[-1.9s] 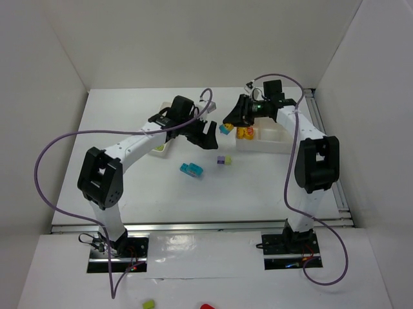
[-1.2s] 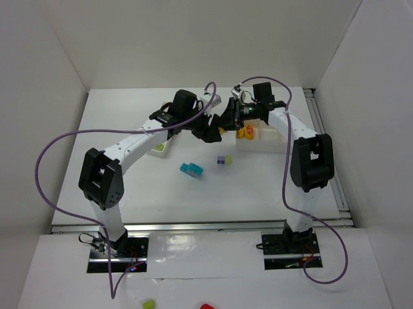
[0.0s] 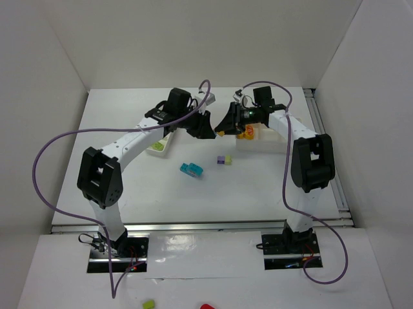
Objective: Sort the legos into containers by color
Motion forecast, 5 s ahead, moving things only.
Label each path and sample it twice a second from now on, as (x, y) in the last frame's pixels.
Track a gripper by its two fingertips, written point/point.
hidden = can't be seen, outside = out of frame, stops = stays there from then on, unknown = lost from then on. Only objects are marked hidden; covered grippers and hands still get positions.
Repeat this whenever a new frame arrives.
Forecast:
small yellow brick: (221, 133) (248, 122) (255, 130) (254, 137) stops
small teal brick: hidden hidden hidden hidden hidden (186, 122) (227, 130) (230, 133) (228, 136) (228, 137) (230, 133)
robot's left gripper: (209, 133)/(213, 135) (201, 135)/(205, 136) (195, 134)/(200, 134) (186, 132)/(190, 132) (175, 128)/(180, 128) (183, 121)/(187, 120) (230, 128)/(232, 128) (227, 134)/(229, 135) (225, 135)/(227, 137) (224, 138)/(226, 139) (222, 132)/(229, 138)
robot's right gripper: (216, 130)/(219, 133) (248, 117)/(254, 120) (246, 119)/(259, 124) (245, 117)/(259, 122) (244, 117)/(260, 122) (249, 116)/(265, 121) (256, 123)/(269, 129) (236, 122)/(243, 131) (225, 127)/(232, 136) (219, 132)/(225, 139) (223, 128)/(228, 133)

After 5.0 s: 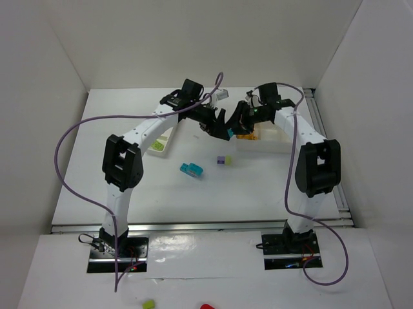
small yellow brick: (254, 137) (254, 137) (254, 137) (254, 137) (254, 137) (254, 137) (254, 137) (254, 137) (254, 137) (230, 134) (224, 133)
small teal brick: (230, 133) (259, 124) (268, 130) (267, 137) (267, 138) (267, 138) (267, 138) (267, 138) (267, 138) (245, 134) hidden
small purple brick: hidden hidden (223, 129) hidden hidden hidden (174, 112) (165, 123) (161, 125) (159, 128) (159, 129)
large white divided tray: (269, 134) (269, 134) (269, 134) (269, 134) (269, 134) (269, 134) (269, 134) (269, 134) (269, 134) (247, 130) (243, 129)
robot's left gripper: (222, 132)/(229, 138) (215, 130)/(227, 134) (207, 135)/(221, 133) (214, 135)/(227, 134) (217, 130)/(228, 129) (215, 128)/(221, 128) (183, 114)/(190, 113) (161, 121)/(167, 120) (156, 124)/(165, 122) (151, 120)/(164, 118) (155, 114)/(170, 111)
robot's right gripper: (223, 128)/(228, 133) (257, 120)/(263, 124) (269, 118)/(279, 123) (267, 121)/(282, 128) (265, 120)/(281, 127) (264, 121)/(279, 128) (254, 118)/(270, 124) (237, 115)/(254, 119) (224, 126)/(240, 130) (202, 119)/(215, 121) (221, 134)/(234, 134)

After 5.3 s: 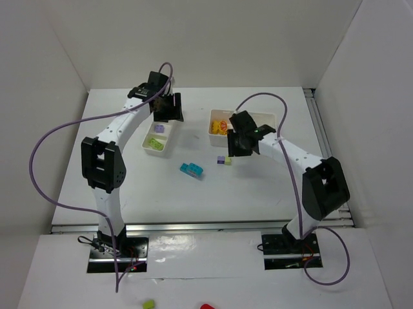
small lime green brick: (228, 160) (228, 160) (226, 160) hidden hidden (154, 137) (151, 139) (151, 139) (151, 139) (151, 139) hidden
small purple brick: (221, 160) (221, 160) (218, 157) (217, 156) (217, 156) (217, 156) (217, 156) (217, 156) (212, 155) (195, 149) (194, 148)
robot's left gripper: (168, 121)/(182, 120) (169, 121)/(183, 120) (170, 121)/(183, 120) (161, 126)/(176, 123) (122, 122)/(140, 113) (112, 122)/(129, 112) (115, 121)/(133, 112) (132, 122)/(151, 116) (157, 129)/(175, 128) (157, 130)/(176, 129) (181, 147)/(200, 148)
robot's right gripper: (229, 155)/(238, 155) (222, 162)/(234, 161) (223, 160)/(228, 159) (213, 142)/(219, 141) (163, 130)/(168, 128) (151, 137)/(156, 135) (161, 141)/(172, 137) (208, 154)/(226, 155) (211, 156)/(225, 160) (190, 148)/(205, 148) (239, 133)/(255, 138)

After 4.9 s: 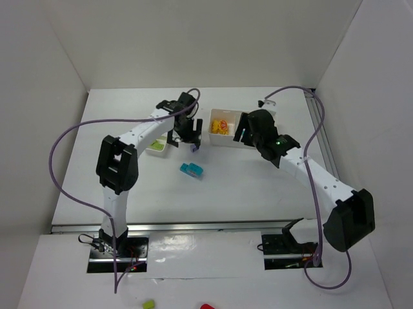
small purple brick: (194, 148) (192, 145) (190, 141) (171, 126) (160, 129) (165, 128) stops
long teal brick: (189, 171) (189, 171) (189, 171) (189, 171) (189, 171) (189, 171) (189, 170) (190, 162) (196, 135) (195, 126) (193, 125)
rounded teal brick with purple pattern: (196, 169) (196, 169) (196, 169) (196, 169) (196, 169) (196, 169) (195, 169) (198, 162) (206, 139) (206, 131) (211, 129)
robot's left gripper: (178, 146)/(197, 146) (180, 146)/(196, 149) (188, 142)/(192, 143) (160, 119)/(163, 118) (157, 128)/(164, 127) (153, 121)/(166, 119) (136, 116)/(149, 113) (143, 122)/(154, 119) (171, 124)/(175, 119) (193, 126)/(193, 125) (192, 125)/(192, 125)
robot's right gripper: (237, 133)/(253, 137) (246, 139)/(262, 144) (243, 142)/(259, 146) (239, 142)/(255, 146) (210, 157)/(228, 152) (184, 159)/(200, 148) (191, 175)/(201, 165) (193, 173)/(198, 168) (208, 136)/(213, 135) (207, 131)/(209, 131) (207, 130)/(210, 130)

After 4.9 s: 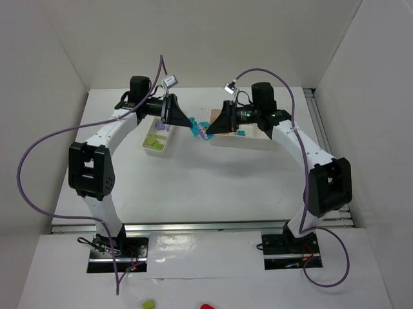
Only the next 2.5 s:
long teal brick: (194, 126) (189, 122) (210, 124) (233, 119) (240, 123) (241, 128)
rounded teal brick with purple pattern: (205, 131) (236, 120) (247, 115) (247, 128) stops
robot's left gripper: (193, 125)/(192, 125) (186, 122)/(187, 121) (201, 124)/(206, 123) (228, 116)/(233, 116) (235, 122)/(245, 119) (233, 111)/(248, 109)
robot's right gripper: (207, 131)/(209, 131) (235, 121)/(240, 122) (242, 118)/(249, 119) (252, 116)/(270, 121) (284, 116)/(301, 126) (282, 116)/(302, 127)

